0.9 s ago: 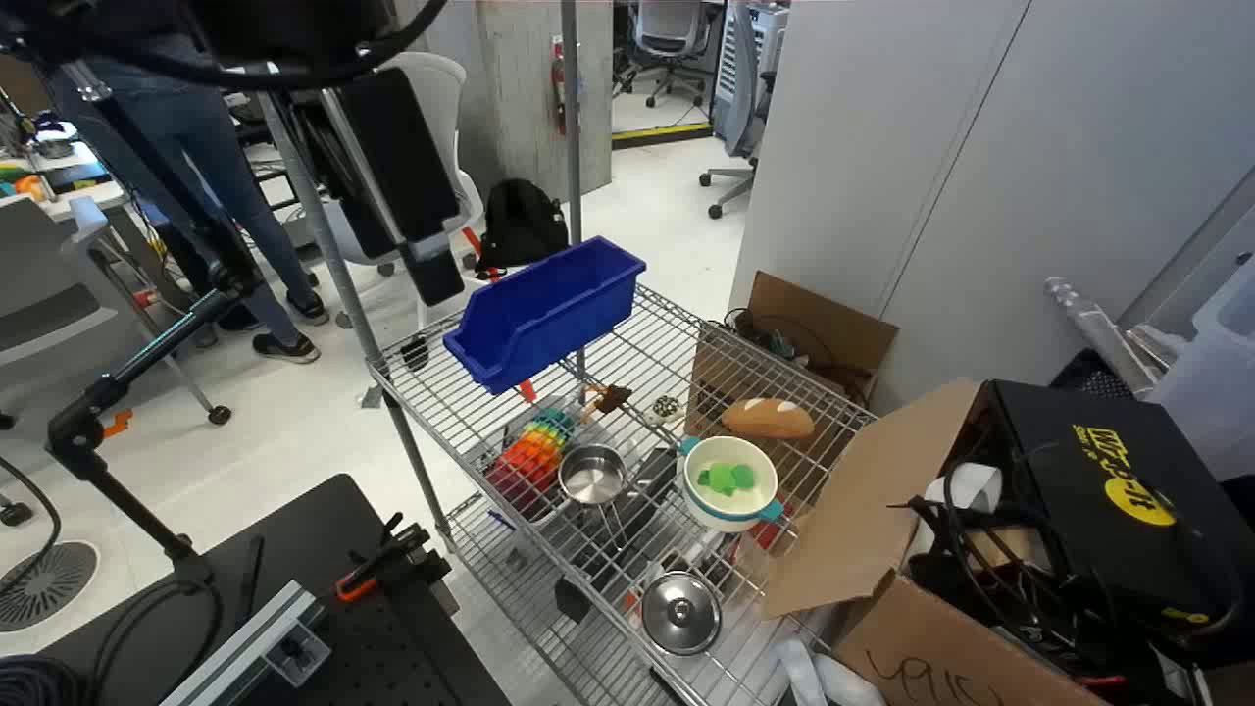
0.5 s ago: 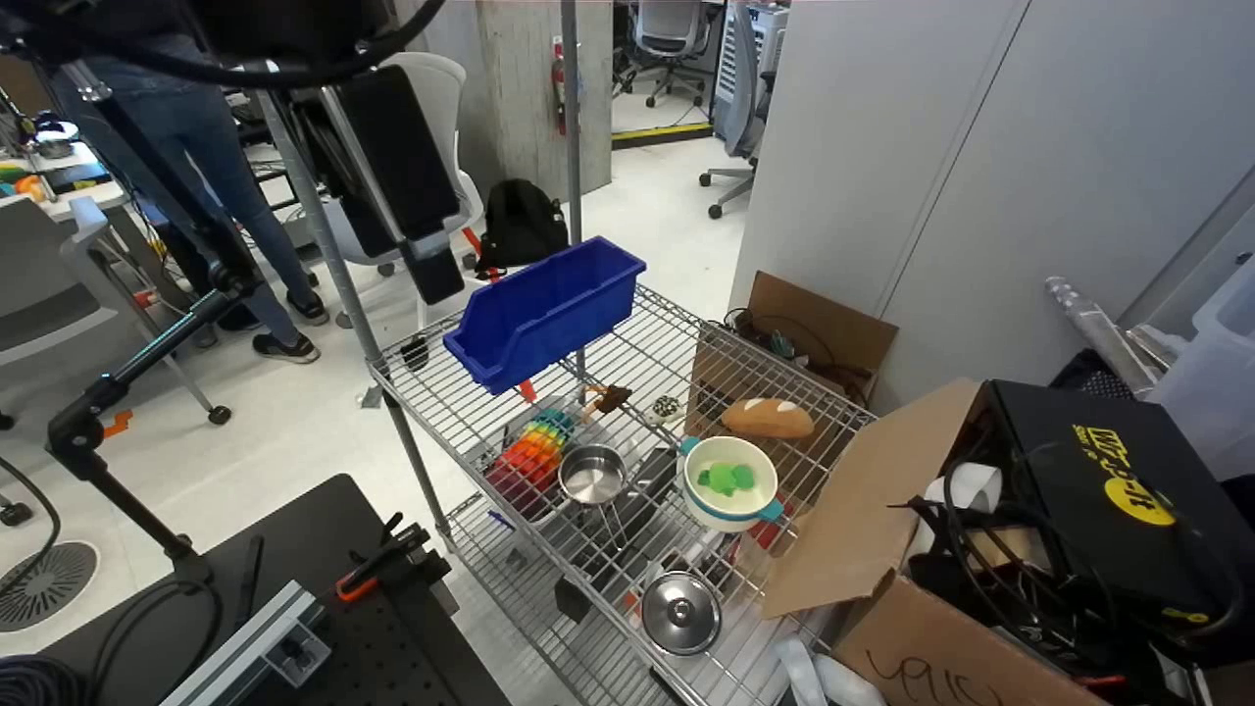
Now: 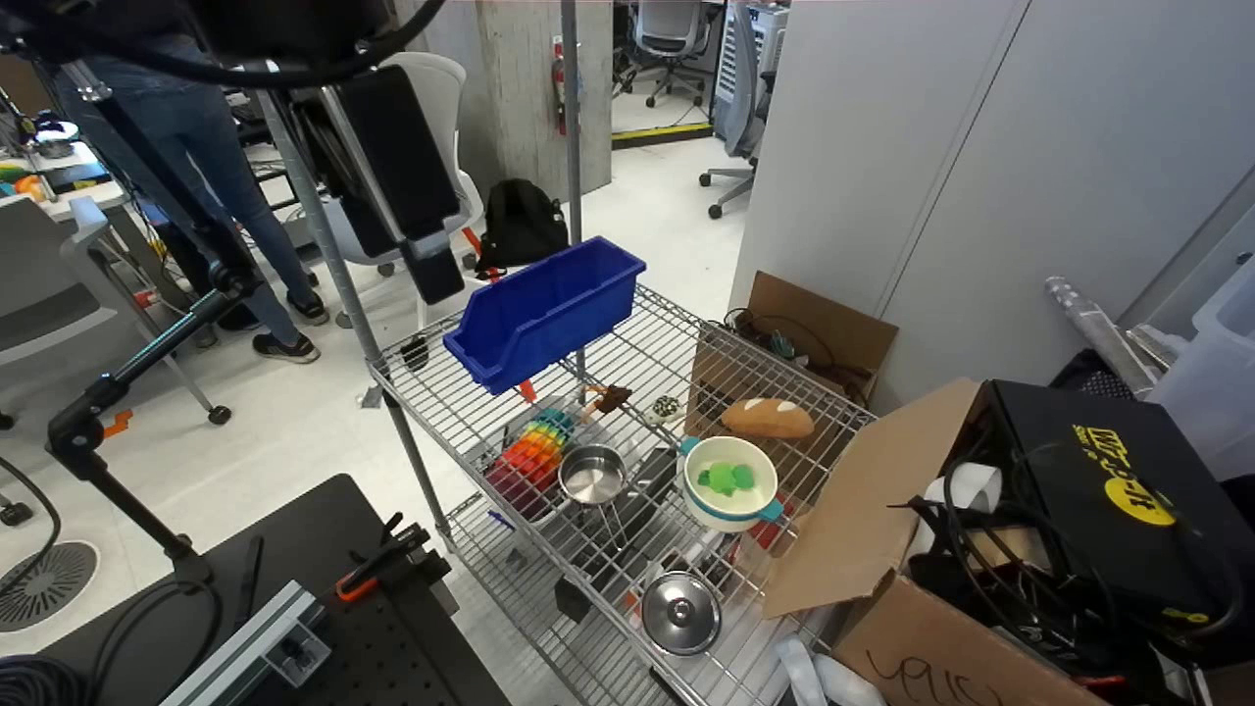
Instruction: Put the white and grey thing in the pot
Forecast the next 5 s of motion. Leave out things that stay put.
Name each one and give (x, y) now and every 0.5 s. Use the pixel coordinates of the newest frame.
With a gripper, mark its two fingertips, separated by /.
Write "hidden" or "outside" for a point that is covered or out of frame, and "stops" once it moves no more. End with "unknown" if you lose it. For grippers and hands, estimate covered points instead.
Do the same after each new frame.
small white and grey toy: (665, 408) (665, 408) (665, 408) (665, 408) (665, 408) (665, 408) (665, 408) (665, 408) (666, 404) (668, 372) (637, 378)
gripper: (447, 293)/(391, 253) (450, 300)/(395, 259) (561, 305)/(510, 264) (620, 335)/(584, 297) (644, 370)/(615, 336) (642, 391)/(615, 358) (659, 403)/(635, 369) (668, 429)/(653, 404) (665, 415)/(662, 409) (671, 371)/(670, 369) (634, 377)/(632, 375)

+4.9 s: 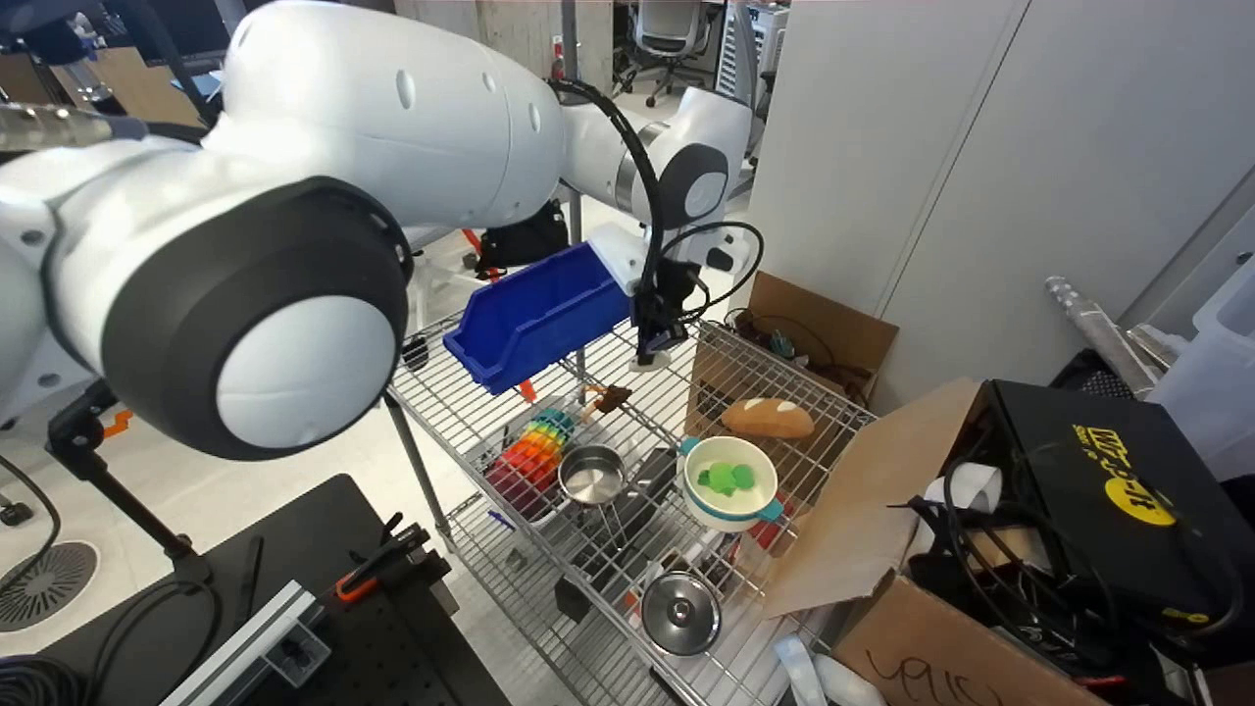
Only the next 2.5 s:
small white and grey toy: (649, 359) (605, 431) (591, 469) stops
gripper: (645, 364)/(643, 362) (600, 433)/(599, 431) (576, 478)/(575, 475) (589, 482)/(587, 479) (585, 474)/(582, 470) (596, 465)/(576, 440)

